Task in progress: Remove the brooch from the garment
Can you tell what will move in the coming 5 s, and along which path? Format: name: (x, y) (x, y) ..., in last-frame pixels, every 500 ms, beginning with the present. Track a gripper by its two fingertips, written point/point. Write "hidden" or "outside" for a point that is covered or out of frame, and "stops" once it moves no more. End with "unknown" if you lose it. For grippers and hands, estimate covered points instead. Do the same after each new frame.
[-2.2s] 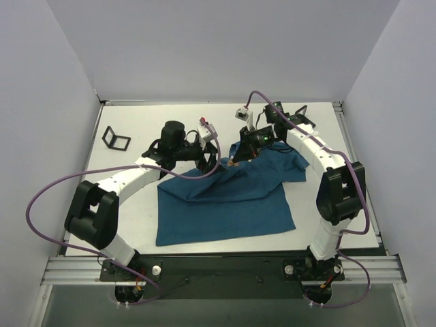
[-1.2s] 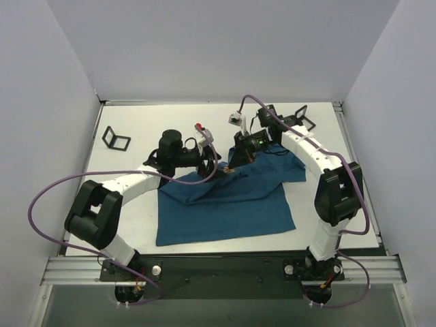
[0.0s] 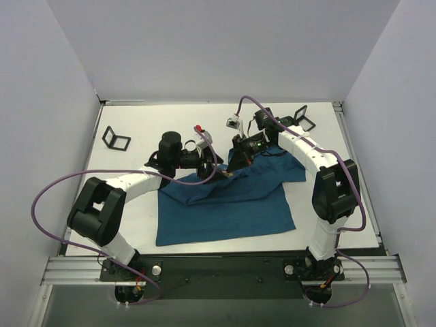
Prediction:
robot's left gripper: (223, 161)/(228, 177) (224, 165)/(228, 178) (225, 167)/(228, 177) (226, 169)/(227, 177) (226, 171)/(227, 177) (227, 172)/(228, 176) (227, 172)/(227, 175) (227, 172)/(228, 175) (225, 167)/(228, 177) (223, 163)/(224, 177) (223, 163)/(225, 177)

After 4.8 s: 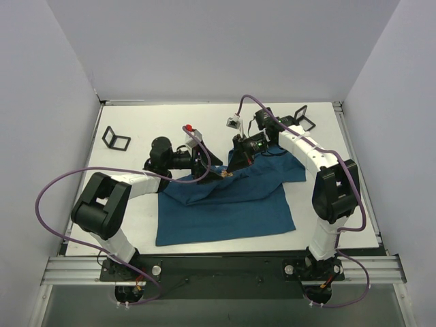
robot's left gripper: (223, 163)/(224, 177) (224, 164)/(228, 176) (225, 167)/(227, 175) (226, 170)/(227, 175) (226, 172)/(227, 174) (225, 171)/(227, 175) (222, 161)/(225, 170) (223, 161)/(226, 170) (225, 164)/(227, 173) (226, 168)/(228, 177) (226, 169)/(228, 177)

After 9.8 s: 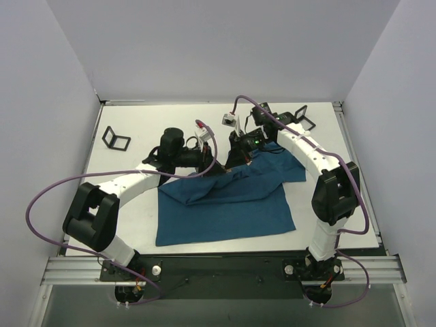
gold leaf brooch: (228, 170) (229, 164) (229, 164) (228, 165) (228, 166) (228, 166) (228, 166) (229, 166) (228, 162) (227, 158) (226, 157)
robot's left gripper: (225, 169)/(226, 171) (223, 159)/(227, 168) (222, 158)/(227, 168) (224, 160)/(229, 168) (226, 162)/(229, 168) (226, 163)/(228, 165) (225, 161)/(228, 166) (219, 153)/(226, 164) (219, 156)/(225, 169) (219, 162)/(222, 167) (222, 167)/(222, 167)
robot's right gripper: (225, 168)/(225, 168) (227, 167)/(227, 167) (230, 161)/(230, 161) (227, 164)/(227, 164) (227, 164)/(227, 164) (227, 163)/(227, 163) (227, 163)/(227, 163) (228, 164)/(228, 164) (229, 158)/(229, 158) (227, 154)/(227, 154) (223, 156)/(223, 156)

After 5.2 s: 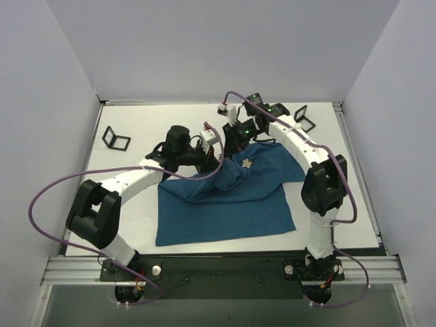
blue T-shirt: (230, 198) (230, 198) (230, 196) (226, 190) stops
gold leaf brooch: (225, 157) (223, 148) (238, 138) (242, 144) (238, 154) (232, 164) (227, 173) stops
gold leaf brooch: (247, 163) (247, 163) (247, 162) (244, 154) hidden hidden hidden hidden hidden hidden hidden
robot's left gripper: (222, 167)/(222, 167) (221, 166)/(221, 166) (211, 155)/(211, 155) (185, 143)/(190, 145) (189, 136)/(201, 145) (211, 152)/(216, 166) (221, 159)/(223, 172) (225, 167)/(225, 177) (226, 168)/(227, 176) stops
robot's right gripper: (223, 155)/(223, 155) (223, 145)/(223, 145) (239, 134)/(239, 134) (244, 141)/(244, 141) (241, 148)/(241, 148) (233, 164)/(233, 164) (228, 169)/(228, 169) stops

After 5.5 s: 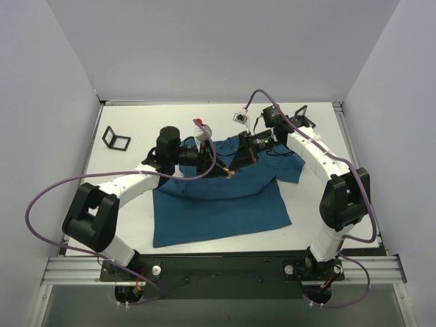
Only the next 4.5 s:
robot's left gripper: (228, 168)/(229, 173) (229, 168)/(229, 174) (229, 169)/(230, 173) (229, 169)/(230, 173) (229, 169)/(230, 172) (229, 168)/(230, 171) (228, 168)/(229, 170) (228, 168)/(229, 170) (225, 165)/(227, 169) (222, 159)/(224, 163)

